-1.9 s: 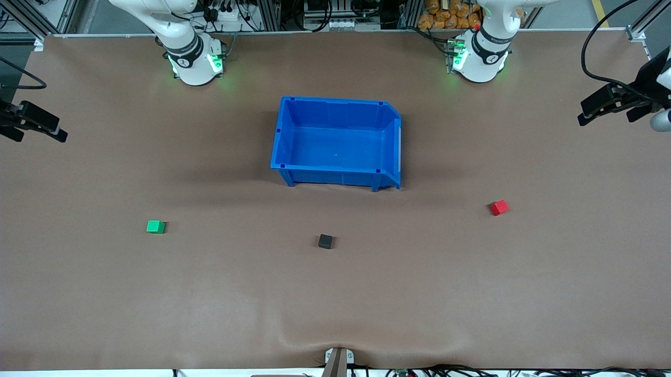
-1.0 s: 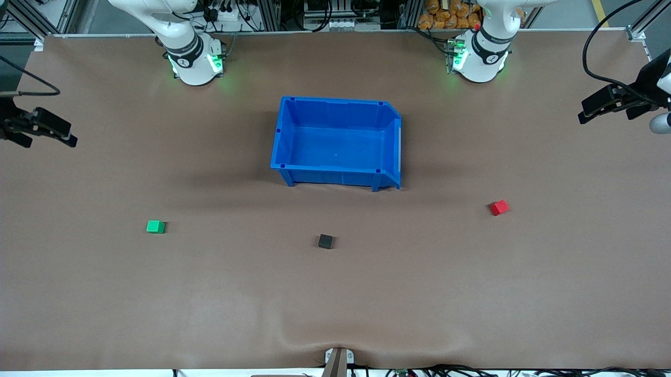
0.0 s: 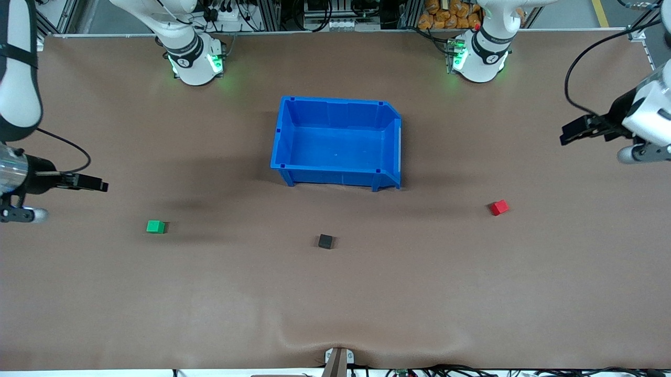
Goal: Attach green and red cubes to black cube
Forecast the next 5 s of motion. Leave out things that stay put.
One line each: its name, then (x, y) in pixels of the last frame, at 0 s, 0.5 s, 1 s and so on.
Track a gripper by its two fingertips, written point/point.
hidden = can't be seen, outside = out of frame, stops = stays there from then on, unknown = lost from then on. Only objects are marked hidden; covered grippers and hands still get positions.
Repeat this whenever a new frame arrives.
green cube: (155, 226) (155, 226) (155, 226) (155, 226) (155, 226) (155, 226) (154, 228) (141, 235) (121, 246) (165, 251) hidden
robot's left gripper: (566, 144)/(608, 139) (555, 161)/(593, 156) (552, 169)/(589, 165) (541, 184)/(576, 180) (524, 195)/(555, 191) (519, 205)/(547, 197) (509, 210)/(535, 202) (504, 212)/(525, 205) (500, 212)/(521, 205) (492, 215)/(511, 209) (496, 215)/(507, 211)
robot's right gripper: (74, 185)/(106, 187) (109, 196)/(141, 195) (128, 208)/(157, 208) (134, 226)/(162, 226) (138, 223)/(166, 221) (140, 223)/(166, 222) (148, 224)/(160, 223) (139, 231)/(151, 230) (110, 245)/(122, 238) (156, 255)/(164, 243) (198, 258)/(203, 245)

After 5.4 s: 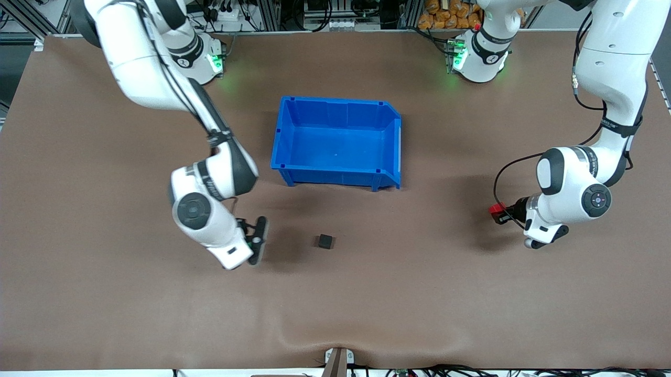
red cube: (497, 210) (478, 217) (460, 224) (441, 231) (430, 240) (415, 239) (401, 243) (393, 248) (378, 251) (360, 254) (347, 249)
robot's left gripper: (497, 217)/(506, 212) (501, 229)/(510, 222) (483, 238)/(488, 228) (444, 239)/(448, 228) (433, 246)/(436, 234) (422, 247)/(424, 235) (403, 246)/(403, 234) (400, 253)/(400, 240) (371, 255)/(371, 242) (363, 260)/(361, 248) (351, 253)/(349, 241)
robot's right gripper: (243, 257)/(246, 244) (272, 253)/(274, 241) (293, 244)/(296, 232) (301, 241)/(305, 230) (305, 244)/(308, 232) (307, 243)/(311, 231) (304, 253)/(310, 227) (274, 258)/(285, 229) (221, 271)/(240, 242) (158, 278)/(184, 251) (150, 278)/(177, 254)

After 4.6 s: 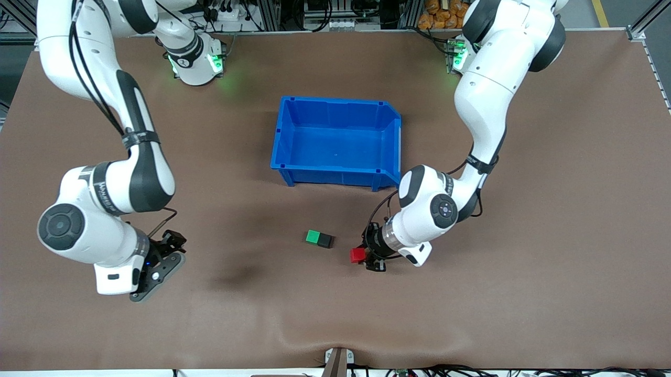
red cube: (358, 254) (347, 249) (343, 246) (340, 244) (339, 241) stops
robot's left gripper: (361, 259)/(360, 247) (349, 252)/(348, 240) (347, 250)/(346, 239) (345, 248)/(344, 237) (343, 247)/(342, 235) (340, 242)/(340, 231) (341, 241)/(341, 230) (346, 246)/(348, 220) (362, 251)/(368, 222) (377, 245)/(389, 216) (410, 239)/(427, 210)
robot's right gripper: (155, 277)/(182, 251) (151, 278)/(179, 254) (159, 270)/(186, 248) (170, 259)/(198, 241) (165, 259)/(195, 241) (153, 246)/(186, 229) (94, 223)/(132, 209) (62, 200)/(103, 187) (15, 170)/(59, 161) (23, 165)/(66, 155) (35, 160)/(78, 151)

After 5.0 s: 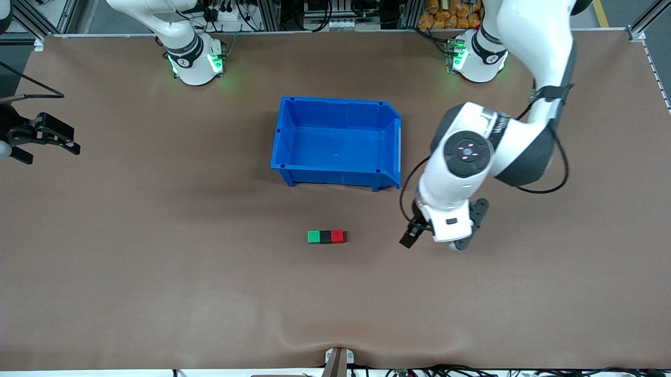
robot's left gripper: (409, 239)/(426, 210) (447, 230)/(470, 205) (467, 212)/(494, 190) (487, 183)/(520, 164) (514, 172)/(552, 158) (551, 152)/(595, 145) (574, 125)/(618, 119) (590, 122)/(634, 114) (580, 114)/(625, 108) (577, 104)/(622, 98) (576, 103)/(621, 97)
robot's right gripper: (34, 160)/(78, 151) (24, 140)/(66, 136) (25, 131)/(66, 130) (27, 127)/(68, 127) (26, 127)/(67, 127) (25, 127)/(66, 127) (23, 127)/(64, 127) stops

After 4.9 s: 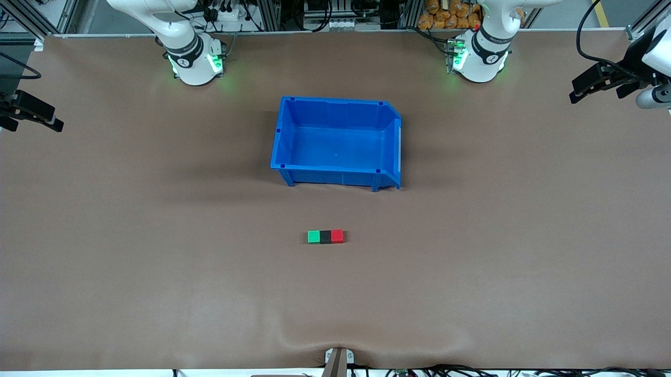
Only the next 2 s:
robot's left gripper: (576, 103)/(621, 97) (576, 107)/(621, 101) (576, 110)/(621, 105) (573, 113)/(618, 108) (575, 116)/(620, 111)

